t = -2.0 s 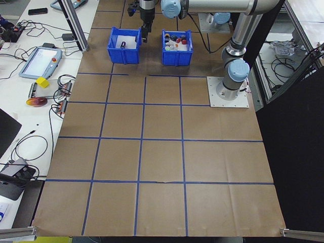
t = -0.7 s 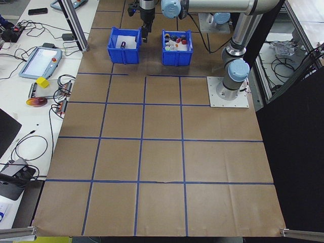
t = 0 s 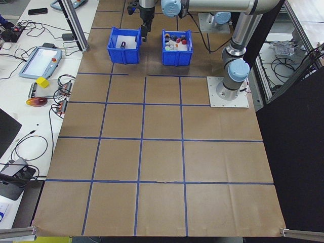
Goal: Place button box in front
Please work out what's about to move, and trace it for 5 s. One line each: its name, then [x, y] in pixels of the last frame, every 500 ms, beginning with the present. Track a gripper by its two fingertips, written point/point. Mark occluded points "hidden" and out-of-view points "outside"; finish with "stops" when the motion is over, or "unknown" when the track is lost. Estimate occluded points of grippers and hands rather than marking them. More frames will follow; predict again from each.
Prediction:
blue bin with buttons: [177, 48] [177, 48] [177, 48] [177, 48] [177, 48] [177, 48] [177, 48] [178, 48] [179, 48] [180, 48] [170, 46]
blue bin with black part: [125, 46] [125, 46] [125, 46] [125, 46] [125, 46] [125, 45] [125, 45] [124, 37] [123, 23] [123, 8] [131, 3]
left gripper: [143, 30]/[146, 30] [138, 28]/[141, 27] [133, 25]/[137, 24] [130, 27]/[133, 25] [130, 39]/[132, 37] [134, 42]/[137, 40] [135, 41]/[138, 40] [136, 40]/[139, 40] outside outside outside
right gripper: [145, 42]/[143, 38] [147, 42]/[146, 38] [149, 42]/[149, 39] [157, 42]/[157, 38] [176, 40]/[177, 37] [186, 42]/[190, 40] [188, 42]/[192, 41] [189, 43]/[193, 42] [190, 43]/[193, 43] [191, 43]/[194, 43] [181, 42]/[184, 42]

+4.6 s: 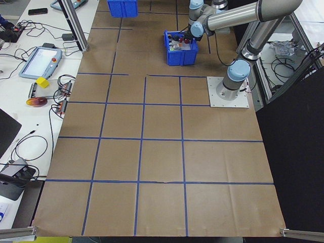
blue bin with buttons: [181, 48] [166, 46] [148, 43] [127, 40] [118, 39] [121, 40] [124, 41] [124, 43] stops
blue bin with black part: [123, 4] [134, 3] [142, 2] [147, 2] [151, 2] [156, 3] [160, 4] [163, 6] [166, 10] [167, 20] [168, 30]
left gripper: outside outside outside outside outside outside outside outside [177, 6]/[179, 6] [178, 15]/[180, 15] [178, 25]/[181, 25]
right gripper: [191, 43]/[194, 43] [178, 41]/[180, 41] [161, 39]/[164, 40] [140, 38]/[143, 38] [130, 37]/[132, 37] [132, 37]/[135, 37] [134, 38]/[137, 38] [134, 38]/[137, 38] [138, 38]/[141, 38] [148, 36]/[150, 34] [157, 33]/[159, 31]

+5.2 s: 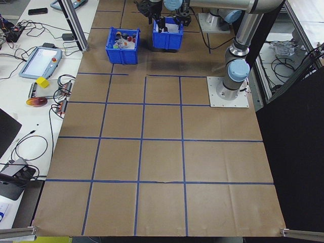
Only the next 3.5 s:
blue bin with black part: [168, 33] [169, 36] [170, 38] stops
left gripper: [179, 29]/[181, 29] [180, 31]/[183, 31] [181, 34]/[184, 34] [181, 34]/[185, 34] [180, 31]/[183, 31] [178, 27]/[182, 27] stops
right gripper: [160, 32]/[163, 30] [167, 36]/[168, 33] [173, 40]/[174, 37] [178, 43]/[179, 39] stops

